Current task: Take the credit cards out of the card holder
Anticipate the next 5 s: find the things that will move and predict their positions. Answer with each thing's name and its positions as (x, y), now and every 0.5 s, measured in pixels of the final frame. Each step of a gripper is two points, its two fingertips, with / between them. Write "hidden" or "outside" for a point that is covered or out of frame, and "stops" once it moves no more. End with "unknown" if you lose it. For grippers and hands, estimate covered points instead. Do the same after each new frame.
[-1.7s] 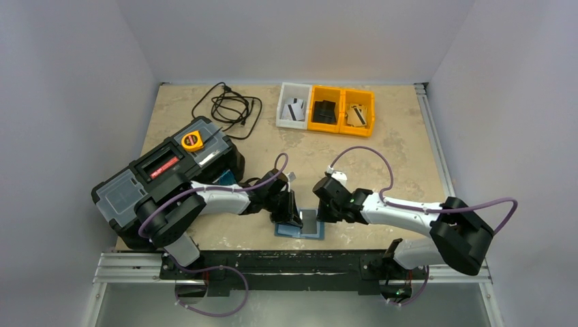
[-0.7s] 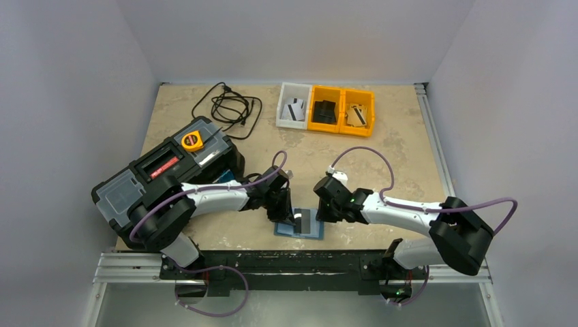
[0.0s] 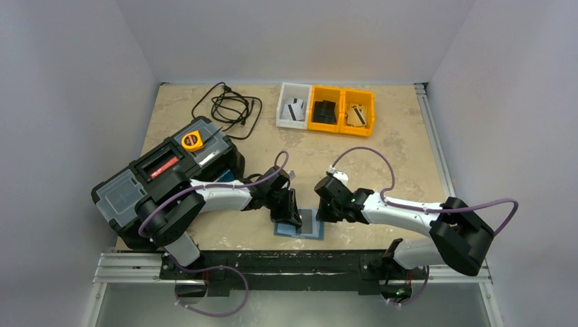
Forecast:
black card: (304, 220) (304, 220) (291, 220) (287, 204) (291, 190) (295, 180) (304, 164) (327, 116) (326, 111) stops
robot's left gripper: (297, 224)/(301, 223) (298, 223)/(298, 223) (285, 222)/(286, 222) (284, 206)/(284, 206) (285, 182)/(285, 182) (290, 181)/(290, 181) (270, 194)/(285, 187) (253, 206)/(272, 201) (249, 208)/(268, 204) (248, 209)/(268, 205) (259, 217)/(281, 218)
robot's right gripper: (318, 217)/(320, 217) (318, 217)/(320, 217) (318, 216)/(321, 217) (303, 196)/(321, 198) (295, 181)/(304, 181) (295, 178)/(297, 178) (303, 166)/(303, 166) (328, 119)/(329, 120) (324, 105)/(326, 105) (323, 100)/(330, 104) (331, 111)/(340, 116)

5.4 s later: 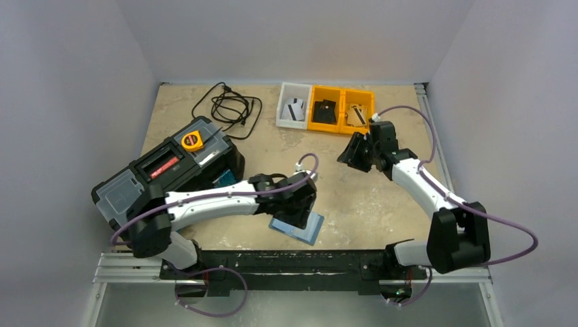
robot's left gripper: (291, 220)/(305, 226) (299, 227)/(308, 231) (303, 229)/(307, 231) (306, 220)/(307, 220) (311, 221)/(312, 221) (311, 222)/(312, 222) (310, 221)/(310, 221) (310, 221)/(311, 221) (284, 218)/(292, 218) (281, 219)/(287, 219) (296, 216)/(302, 217)
robot's right gripper: (339, 159)/(348, 163) (344, 176)/(353, 180) (344, 180)/(353, 184) (341, 185)/(348, 188) (321, 205)/(325, 206) (317, 210)/(319, 210) (317, 209)/(319, 210) (316, 214)/(318, 214) (301, 217)/(303, 218) (293, 220)/(295, 221) (319, 201)/(325, 203)

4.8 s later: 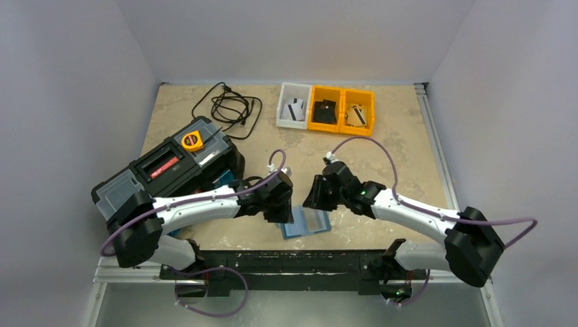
robot's left gripper: (287, 221)/(293, 221) (312, 215)/(320, 218) (308, 220)/(318, 225) (311, 222)/(315, 224) (309, 223)/(310, 223) (307, 223)/(307, 223) (309, 223)/(309, 223) (302, 220)/(310, 223) (279, 217)/(287, 219) (282, 219)/(288, 220) (302, 221)/(307, 221)
robot's right gripper: (305, 204)/(310, 205) (335, 198)/(341, 201) (342, 200)/(349, 203) (341, 200)/(347, 203) (334, 205)/(339, 206) (322, 213)/(327, 214) (317, 210)/(321, 211) (314, 212)/(317, 213) (296, 222)/(299, 222) (292, 221)/(296, 221) (307, 209)/(311, 210)

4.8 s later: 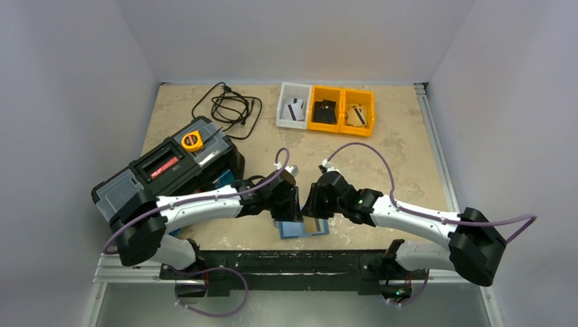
gold card with black stripe: (312, 220) (312, 220) (312, 220) (311, 220) (310, 220) (308, 220) (307, 220) (303, 220) (295, 220) (292, 207) (291, 187)
robot's left gripper: (297, 220)/(302, 220) (305, 222)/(310, 222) (303, 223)/(308, 222) (305, 223)/(308, 223) (304, 224)/(306, 223) (301, 225)/(303, 225) (301, 225)/(302, 225) (296, 225)/(297, 225) (291, 225)/(291, 225) (288, 213)/(288, 213) (287, 193)/(287, 193)
robot's right gripper: (301, 212)/(305, 212) (315, 214)/(319, 215) (320, 217)/(324, 217) (318, 218)/(321, 218) (318, 218)/(319, 218) (315, 216)/(316, 216) (315, 216)/(316, 216) (319, 215)/(320, 215) (322, 215)/(324, 216) (304, 189)/(320, 191) (293, 183)/(302, 180)

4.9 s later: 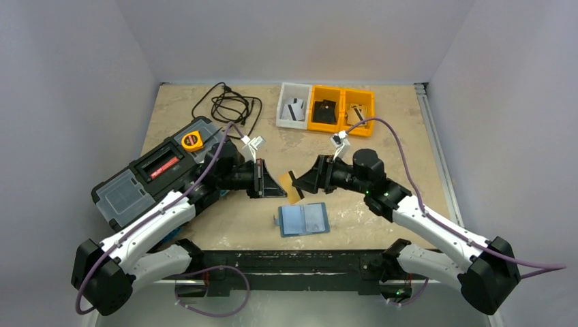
gold card with black stripe: (291, 187) (294, 184) (296, 183) (329, 148) (355, 115) stops
robot's left gripper: (286, 194)/(287, 194) (289, 191)/(289, 191) (279, 195)/(290, 192) (260, 194)/(279, 192) (256, 199)/(276, 197) (253, 202)/(273, 201) (255, 202)/(275, 201) (276, 206)/(296, 211) (314, 215)/(323, 220) (312, 220)/(320, 225) (315, 221)/(315, 222)
robot's right gripper: (293, 182)/(304, 180) (293, 185)/(295, 184) (294, 184)/(295, 184) (327, 148)/(327, 148) (356, 111)/(357, 111) (357, 108)/(359, 109) (356, 103)/(365, 109) (360, 119)/(373, 127) (359, 156)/(370, 162) (357, 170)/(368, 177) (355, 176)/(366, 183)

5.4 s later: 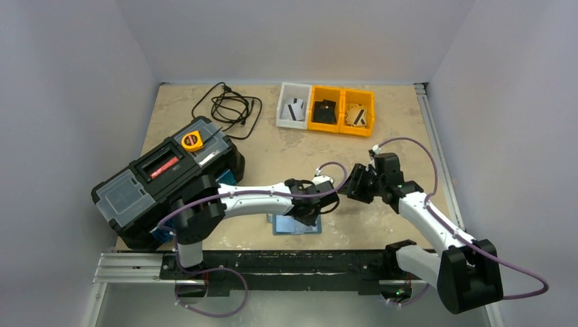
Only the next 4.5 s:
robot's left gripper: (307, 220)/(307, 221) (307, 220)/(308, 220) (309, 219)/(309, 219) (289, 215)/(298, 217) (272, 215)/(279, 216) (289, 218)/(296, 219) (301, 221)/(306, 220) stops
robot's right gripper: (339, 190)/(348, 194) (325, 201)/(328, 202) (312, 212)/(313, 212) (304, 215)/(305, 215) (291, 221)/(292, 221) (298, 208)/(302, 208) (316, 208)/(324, 209) (316, 211)/(324, 211) (314, 216)/(319, 216) (314, 216)/(315, 216)

